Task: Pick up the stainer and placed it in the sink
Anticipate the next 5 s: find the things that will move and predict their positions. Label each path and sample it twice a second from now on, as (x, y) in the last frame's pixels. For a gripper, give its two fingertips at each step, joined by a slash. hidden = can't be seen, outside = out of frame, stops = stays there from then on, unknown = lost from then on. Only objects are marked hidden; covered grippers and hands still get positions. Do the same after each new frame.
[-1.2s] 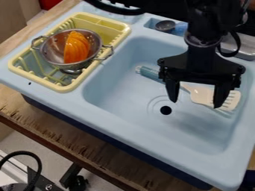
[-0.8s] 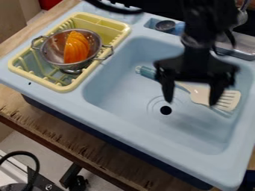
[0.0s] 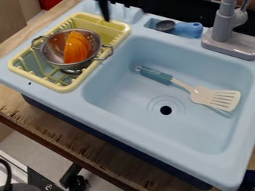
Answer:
metal strainer: (71, 50) (71, 50) (71, 50) (71, 50) (71, 50) (68, 53) (66, 54) (67, 53) (68, 53) (70, 49) (77, 41)
orange toy fruit half: (76, 48) (76, 48) (76, 48) (76, 48) (73, 48) (66, 51) (64, 52) (65, 53) (65, 53) (68, 50) (80, 42)
black robot gripper: (108, 22)/(146, 12) (95, 33)/(131, 25) (89, 36)/(124, 28) (85, 40)/(118, 32) (85, 46)/(116, 37) (81, 54)/(109, 44) (87, 57)/(107, 46) (89, 54)/(102, 47) (90, 52)/(98, 48) (93, 49)/(98, 46) (102, 41)/(107, 38)

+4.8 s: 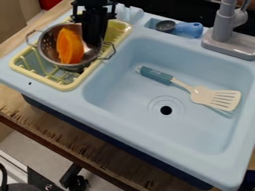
metal strainer: (71, 47) (85, 34) (95, 26) (104, 22) (141, 48) (150, 68) (160, 88) (170, 102) (178, 110) (180, 114) (180, 114)
orange toy fruit half: (70, 46) (92, 37) (99, 30) (108, 24) (147, 51) (157, 72) (167, 92) (177, 107) (184, 116) (185, 120) (183, 119)
black robot gripper: (94, 47)/(100, 44) (110, 33)/(115, 30) (119, 23)/(124, 20) (127, 16)/(132, 13) (165, 43)/(170, 40) (174, 63)/(179, 60) (182, 82)/(187, 79) (191, 95)/(196, 92) (198, 103)/(203, 99) (201, 109)/(207, 104) (201, 110)/(211, 104)

